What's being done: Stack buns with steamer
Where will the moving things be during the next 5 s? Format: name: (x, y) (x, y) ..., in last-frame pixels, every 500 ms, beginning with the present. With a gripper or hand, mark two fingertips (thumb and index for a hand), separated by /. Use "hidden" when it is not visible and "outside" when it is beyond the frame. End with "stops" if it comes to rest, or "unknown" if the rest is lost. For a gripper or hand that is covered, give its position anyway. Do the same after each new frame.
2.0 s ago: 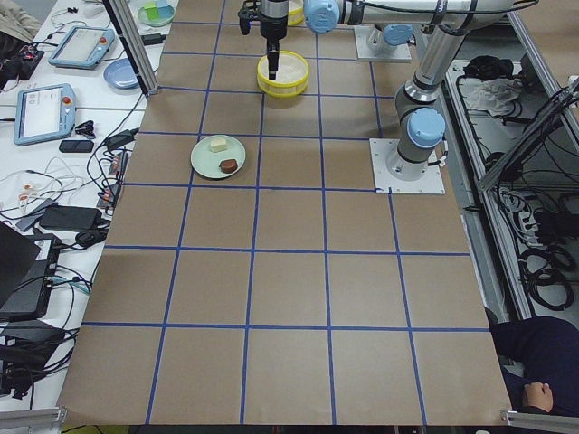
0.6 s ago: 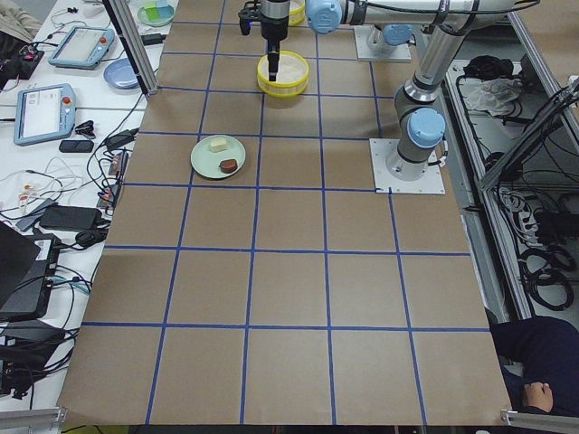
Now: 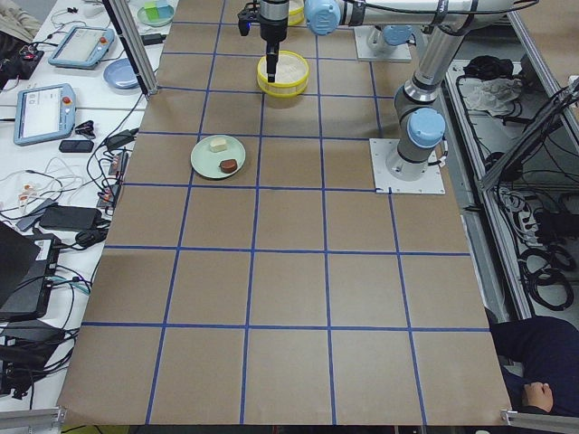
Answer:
cream bun: (218, 145) (218, 145) (218, 145) (218, 145) (218, 145) (218, 145) (218, 145) (219, 136) (234, 102) (260, 78) (278, 65)
left gripper: (271, 82)/(271, 78) (260, 95)/(260, 90) (239, 115)/(240, 109) (221, 134)/(223, 127) (217, 143)/(219, 136) (215, 151)/(216, 143) (215, 148)/(216, 142) (217, 137)/(217, 132) (232, 103)/(233, 98) (258, 79)/(259, 74) (276, 67)/(276, 62)

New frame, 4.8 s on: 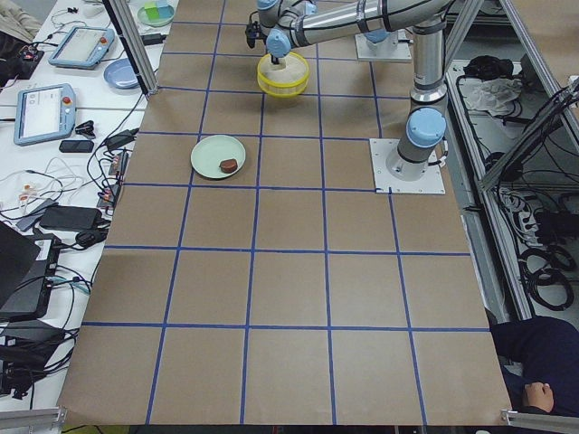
yellow steamer basket: hidden hidden (277, 12) (278, 16) (281, 23) (283, 43) (284, 53) (284, 58) stops
left gripper: (275, 64)/(275, 60) (278, 71)/(277, 65) (281, 78)/(280, 71) (275, 80)/(274, 73) (265, 81)/(264, 74) (240, 115)/(238, 109) (227, 144)/(223, 138) (219, 167)/(215, 160) (221, 174)/(217, 166) stops
right gripper: outside outside outside outside outside (281, 34)/(280, 31) (282, 37)/(281, 33) (284, 40)/(283, 37) (285, 43)/(283, 39) stops

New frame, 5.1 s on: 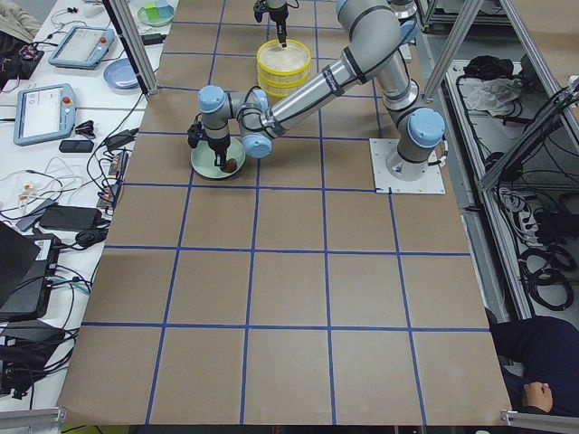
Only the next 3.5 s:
brown bun: (228, 165) (225, 137) (235, 91) (261, 60) (272, 63) (283, 67) stops
left gripper: (223, 170)/(220, 165) (221, 141)/(218, 136) (230, 95)/(229, 90) (258, 65)/(256, 60) (268, 68)/(266, 63) (278, 71)/(276, 65) (275, 73)/(272, 66) (262, 74)/(260, 67)
human hand: (546, 384)/(537, 384) (546, 384)/(537, 384) (546, 384)/(537, 383) (547, 383)/(538, 382) (544, 383)/(535, 382) (542, 384)/(533, 382) (542, 391)/(532, 387) (544, 401)/(532, 395)

